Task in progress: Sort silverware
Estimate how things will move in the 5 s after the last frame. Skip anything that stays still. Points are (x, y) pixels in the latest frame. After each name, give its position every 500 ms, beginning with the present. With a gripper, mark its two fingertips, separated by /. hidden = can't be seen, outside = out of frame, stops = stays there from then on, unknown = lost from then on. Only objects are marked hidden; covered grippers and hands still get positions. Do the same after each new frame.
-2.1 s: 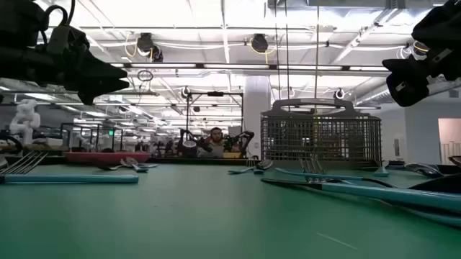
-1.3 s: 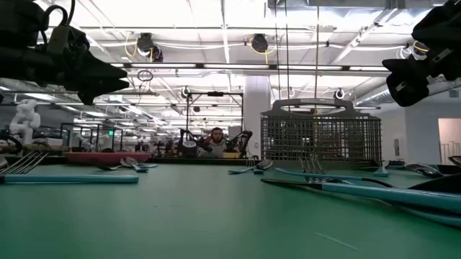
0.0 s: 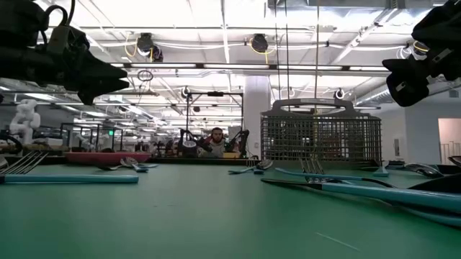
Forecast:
robot's left gripper: (129, 86)/(127, 78) (129, 86)/(127, 78) (129, 86)/(127, 78) (129, 86)/(127, 78) (129, 86)/(127, 78) (129, 86)/(127, 78) (129, 86)/(127, 78) (129, 49)/(124, 37) (161, 22)/(157, 10) (171, 46)/(169, 41) (185, 50)/(183, 44)
robot's right gripper: (413, 36)/(386, 62) (413, 36)/(386, 62) (413, 36)/(386, 62) (413, 36)/(386, 62) (400, 36)/(378, 62) (386, 29)/(371, 59) outside/(366, 29) outside outside (363, 19)/(365, 44) (454, 53)/(456, 75)

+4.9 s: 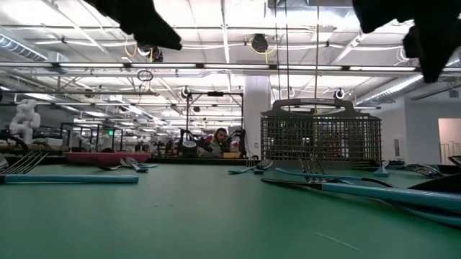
blue-handled knife: (380, 171) (380, 171) (380, 171) (380, 171) (380, 171) (380, 171) (380, 171) (372, 155) (352, 114) (332, 73) (326, 59)
robot's left gripper: (182, 47)/(180, 41) (186, 59)/(185, 53) (190, 41)/(190, 35) (189, 47)/(189, 43) (187, 54)/(186, 50) stops
robot's right gripper: (435, 60)/(437, 80) outside (407, 100)/(424, 100) (376, 116)/(391, 110) (365, 150)/(385, 150) (363, 159)/(385, 160) (370, 170)/(392, 169) (376, 177)/(387, 177) (373, 167)/(375, 167) (323, 94)/(324, 94) (322, 62)/(323, 62)

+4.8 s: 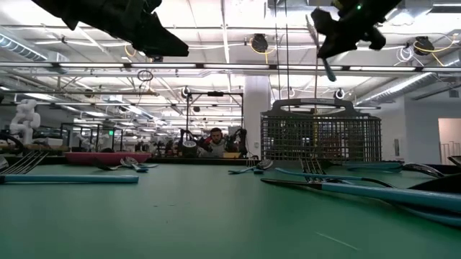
blue-handled knife: (321, 49) (334, 74) (350, 83) (358, 93) (360, 109) (366, 125) stops
robot's left gripper: (187, 53)/(186, 49) (185, 56)/(184, 52) (180, 65)/(178, 60) (161, 62)/(160, 58) (151, 51)/(150, 44) (150, 57)/(149, 49) (161, 70)/(159, 63) (163, 67)/(158, 59) (146, 71)/(137, 59) (140, 56)/(137, 48) (129, 82)/(129, 76)
robot's right gripper: (321, 57)/(322, 57) (336, 87)/(336, 87) (351, 90)/(352, 90) (358, 104)/(359, 103) (351, 109)/(360, 107) (320, 74)/(330, 75) (305, 53)/(306, 67) (336, 27)/(338, 52) (256, 28)/(252, 50) (146, 60)/(149, 73) (66, 123)/(75, 131)

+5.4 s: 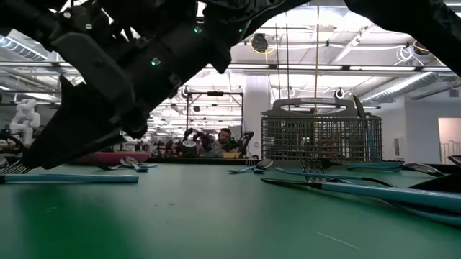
blue-handled knife: (52, 178) (52, 178) (59, 178) (80, 154) (117, 125) (161, 101) (257, 94) (322, 68) (345, 80) (350, 93) (350, 98)
robot's right gripper: (28, 152)/(44, 155) (15, 170)/(35, 170) (48, 183)/(49, 183) (78, 152)/(78, 152) (123, 114)/(123, 114) (168, 99)/(168, 99) (256, 79)/(256, 79) (327, 70)/(327, 70) (348, 80)/(348, 80) (353, 92)/(353, 92) (352, 99)/(352, 99)

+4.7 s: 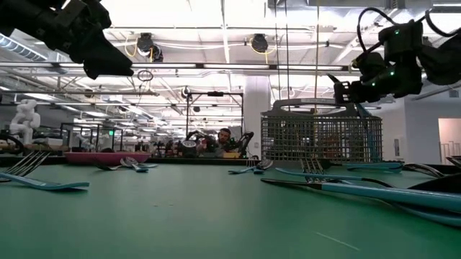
blue-handled knife: (350, 97) (351, 99) (362, 119) (363, 123) (364, 126) stops
robot's left gripper: (133, 73)/(131, 66) (133, 73)/(131, 66) (133, 73)/(131, 66) (131, 76)/(129, 68) (133, 73)/(131, 64) (147, 65)/(141, 53) (172, 41)/(165, 31) (170, 31)/(161, 20) (163, 5)/outside stops
robot's right gripper: (351, 97)/(351, 97) (352, 100)/(353, 100) (352, 105)/(357, 105) (345, 89)/(349, 88) (307, 56)/(310, 57) (266, 33)/(268, 37) (250, 37)/(254, 46) (257, 45)/(267, 60) (256, 92)/(269, 101) (288, 125)/(300, 131) (291, 135)/(304, 140)

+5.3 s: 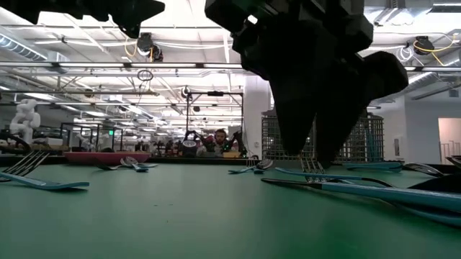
blue-handled knife: (367, 191) (367, 191) (370, 192) (341, 154) (316, 89) (320, 27) (346, 58) (358, 84) (360, 103) (360, 125) (359, 126)
blue-handled fork: (335, 178) (335, 178) (346, 178) (353, 180) (357, 182) stops
robot's left gripper: (163, 7)/outside (163, 7)/outside (163, 7)/outside (163, 7)/outside (161, 14)/(150, 2) (149, 23)/(141, 13) (149, 48)/(146, 42) (154, 61)/(152, 56) (154, 60)/(152, 55) (154, 58)/(152, 53) (156, 43)/(151, 35)
robot's right gripper: (290, 149)/(321, 159) (295, 152)/(323, 160) (320, 191)/(344, 191) (333, 194)/(334, 194) (268, 50)/(268, 50) (315, 30)/(315, 30) (352, 66)/(352, 66) (354, 85)/(354, 85) (355, 105)/(355, 105) (346, 103)/(356, 103) (303, 45)/(309, 50)

